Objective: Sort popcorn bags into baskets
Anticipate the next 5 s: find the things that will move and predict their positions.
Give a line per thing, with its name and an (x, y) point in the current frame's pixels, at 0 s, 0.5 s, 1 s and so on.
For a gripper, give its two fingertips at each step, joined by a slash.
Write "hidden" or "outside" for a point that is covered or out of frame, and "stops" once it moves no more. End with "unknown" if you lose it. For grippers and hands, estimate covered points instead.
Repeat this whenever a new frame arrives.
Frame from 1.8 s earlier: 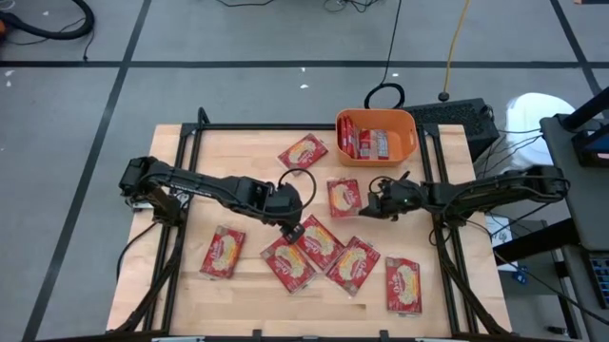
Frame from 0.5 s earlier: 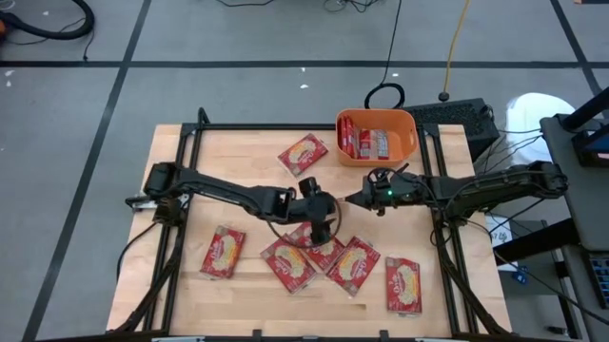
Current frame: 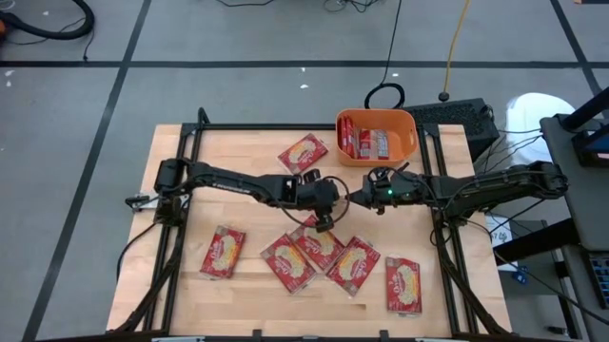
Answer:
red popcorn bag: (333, 199) (332, 191) (332, 168) (330, 146) (331, 150) (331, 156) (332, 155) (336, 151) (344, 138) (357, 113) (361, 112)
robot's left gripper: (334, 198)/(335, 205) (332, 195)/(333, 198) (326, 168)/(326, 171) (323, 150)/(323, 152) (326, 156)/(326, 159) (330, 161)/(330, 163) (330, 162)/(330, 165) (321, 148)/(325, 166) (290, 138)/(302, 157) (264, 148)/(272, 158) (257, 160)/(262, 165)
robot's right gripper: (345, 198)/(345, 198) (344, 189)/(345, 191) (355, 162)/(353, 167) (355, 150)/(352, 158) (348, 145)/(343, 155) (342, 150)/(339, 158) (341, 153)/(340, 155) (342, 151)/(342, 152) (353, 139)/(352, 141) (366, 111)/(366, 112) (369, 106)/(370, 107)

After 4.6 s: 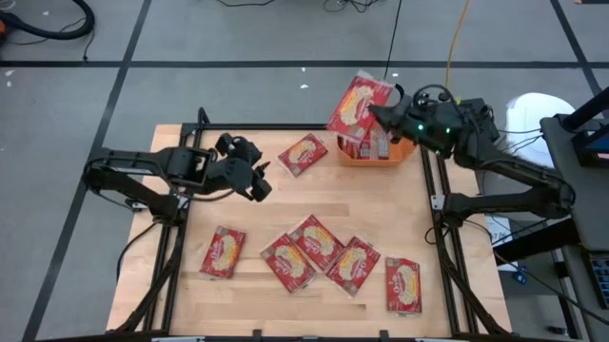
red popcorn bag: (360, 107) (361, 113) (363, 120) (364, 126) (363, 133) (363, 137) (363, 138) (361, 138) stops
robot's left gripper: (262, 153)/(269, 162) (257, 159)/(261, 164) (269, 170)/(272, 175) (269, 162)/(272, 167) (266, 155)/(270, 159) (264, 148)/(268, 152) (266, 145)/(270, 150) (266, 145)/(270, 150) (266, 146)/(270, 150) (269, 166)/(273, 170) (253, 200)/(257, 203)
robot's right gripper: (369, 106)/(369, 108) (368, 109)/(369, 110) (370, 114)/(371, 115) (366, 125)/(367, 125) (364, 135)/(366, 135) (368, 133)/(370, 133) (359, 139)/(365, 141) (354, 133)/(359, 134) (361, 127)/(366, 128) (354, 144)/(358, 144) (344, 175)/(349, 174)

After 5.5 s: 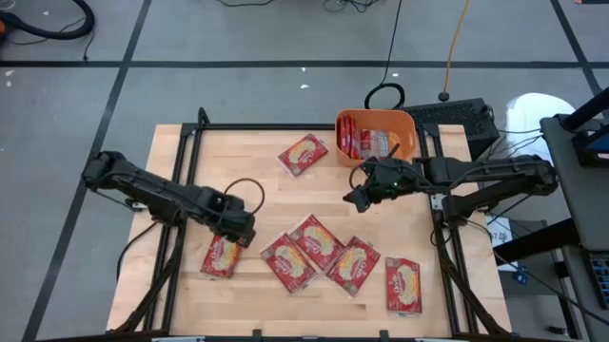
red popcorn bag: (223, 252) (223, 252) (223, 252) (226, 251) (238, 249) (251, 242) (264, 229) (274, 219) (282, 211) (288, 204) (290, 207)
robot's left gripper: (230, 233)/(235, 236) (206, 257)/(218, 266) (197, 269)/(208, 278) (198, 269)/(203, 273) (210, 263)/(210, 263) (227, 240)/(227, 240) (247, 218)/(247, 218) (260, 205)/(260, 205) (272, 193)/(272, 193) (278, 191)/(278, 191) (277, 185)/(279, 193)
robot's right gripper: (343, 199)/(347, 196) (344, 202)/(347, 199) (344, 199)/(347, 196) (343, 199)/(347, 196) (343, 198)/(346, 195) (336, 201)/(339, 197) (308, 206)/(309, 200) (288, 208)/(290, 196) (287, 212)/(289, 200) (293, 209)/(294, 202) (295, 207)/(296, 205)

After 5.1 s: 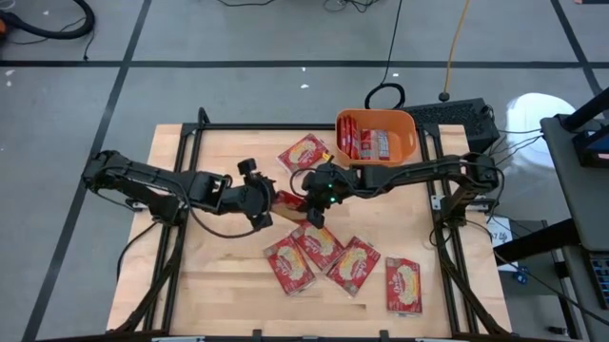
red popcorn bag: (290, 207) (315, 190) (339, 166) (357, 128) (360, 129) (364, 130) (364, 133) (362, 138) stops
robot's left gripper: (276, 183)/(279, 195) (263, 181)/(271, 193) (258, 185)/(263, 192) (259, 185)/(262, 190) (259, 177)/(263, 181) (267, 156)/(271, 161) stops
robot's right gripper: (296, 208)/(297, 206) (317, 206)/(318, 203) (343, 175)/(345, 174) (369, 125)/(371, 125) (385, 121)/(387, 121) (373, 128)/(376, 129) (373, 133)/(375, 134) (370, 138)/(373, 138) (369, 144)/(372, 144) (365, 143)/(368, 143) (357, 140)/(365, 142)

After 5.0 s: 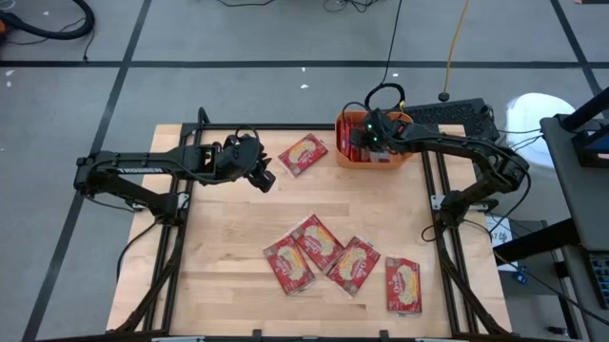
robot's left gripper: (267, 155)/(271, 159) (267, 155)/(271, 159) (267, 155)/(271, 159) (267, 155)/(271, 159) (267, 155)/(271, 159) (266, 155)/(270, 160) (269, 168)/(272, 173) (269, 179)/(272, 184) (269, 190)/(272, 195) stops
robot's right gripper: (357, 140)/(365, 142) (352, 144)/(361, 146) (357, 136)/(365, 138) (357, 141)/(360, 142) (357, 137)/(358, 137) (362, 137)/(363, 138) (361, 175)/(362, 176) (383, 224)/(385, 224) (398, 256)/(401, 255) (388, 266)/(399, 264) (387, 269)/(399, 266)

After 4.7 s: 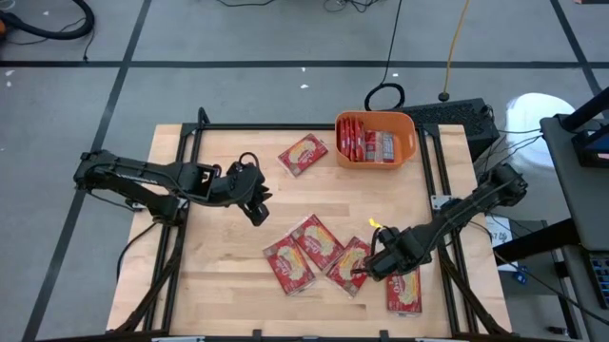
robot's right gripper: (387, 268)/(400, 265) (386, 269)/(398, 266) (389, 269)/(395, 267) (385, 274)/(385, 274) (383, 270)/(383, 270) (379, 275)/(386, 270) (379, 278)/(388, 271) (385, 271)/(385, 271) (376, 270)/(376, 270) (387, 289)/(388, 288) (378, 303)/(387, 298)

